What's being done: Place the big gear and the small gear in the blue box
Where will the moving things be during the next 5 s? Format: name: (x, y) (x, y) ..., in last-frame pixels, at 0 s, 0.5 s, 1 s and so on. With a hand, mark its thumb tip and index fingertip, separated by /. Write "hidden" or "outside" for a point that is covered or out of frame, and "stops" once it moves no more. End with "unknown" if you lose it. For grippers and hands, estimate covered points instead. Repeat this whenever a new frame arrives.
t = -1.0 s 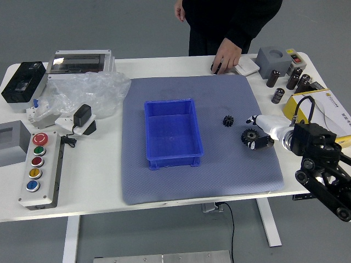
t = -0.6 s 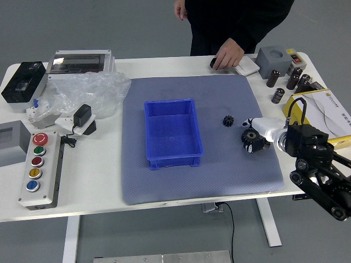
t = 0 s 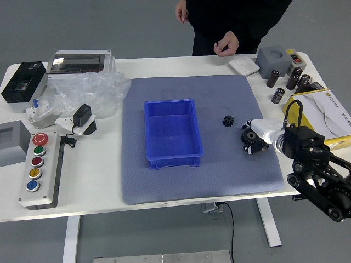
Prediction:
big black gear: (250, 137) (252, 139) (254, 134) (252, 130) (245, 119) (214, 110) (183, 118) (177, 134) (181, 138) stops
black round cap: (222, 47) (215, 44) (214, 41) (216, 42) (218, 49) (216, 56) (214, 66) (214, 68) stops
white robot hand: (245, 148)/(243, 128) (248, 150)/(246, 132) (249, 143)/(249, 127) (248, 138)/(248, 122) (241, 128)/(240, 111) (211, 120)/(208, 101) (180, 128)/(177, 109) (170, 131)/(171, 97) (186, 113)/(193, 77) (211, 117)/(214, 98) (220, 123)/(224, 111)
human hand on the left: (183, 23)/(179, 21) (185, 22)/(181, 20) (185, 21)/(189, 25) (187, 23)/(189, 25) (187, 24)/(187, 25) (188, 24)/(185, 23) (188, 22)/(186, 22) (187, 21)/(185, 21) (187, 19)/(184, 18) (185, 20)/(182, 19) (188, 20)/(185, 19)
human hand on the right: (218, 50)/(216, 50) (213, 43)/(206, 42) (210, 44)/(206, 40) (209, 47)/(206, 41) (211, 52)/(210, 48) (213, 53)/(211, 60) (214, 61)/(210, 71) (213, 64)/(209, 73) outside outside (204, 28)/(206, 51)

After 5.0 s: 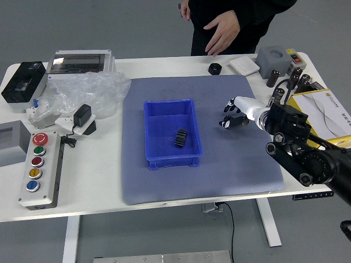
small black gear: (228, 121) (228, 121) (228, 121) (228, 121) (228, 121) (228, 121) (229, 121) (232, 111) (221, 93) (176, 97) (169, 121)
white robot hand: (220, 123)/(224, 111) (222, 127)/(226, 115) (223, 127)/(225, 113) (225, 127)/(225, 113) (226, 128)/(225, 115) (227, 128)/(226, 116) (227, 127)/(227, 115) (230, 118)/(230, 106) (220, 101)/(219, 87) (177, 106)/(174, 89) (170, 120)/(169, 106)
human hand on the left: (188, 20)/(185, 19) (188, 24)/(185, 22) (189, 25)/(187, 23) (190, 22)/(188, 21) (189, 17)/(188, 16) outside outside outside outside (172, 24)/(168, 23) (169, 32)/(165, 31)
human hand on the right: (204, 28)/(206, 51) (212, 47)/(211, 64) (211, 54)/(208, 67) (212, 61)/(208, 73) (212, 63)/(210, 75) (196, 60)/(189, 69) (194, 60)/(183, 70) (195, 61)/(183, 70) (194, 55)/(184, 63) (197, 29)/(192, 36) (216, 31)/(210, 42)

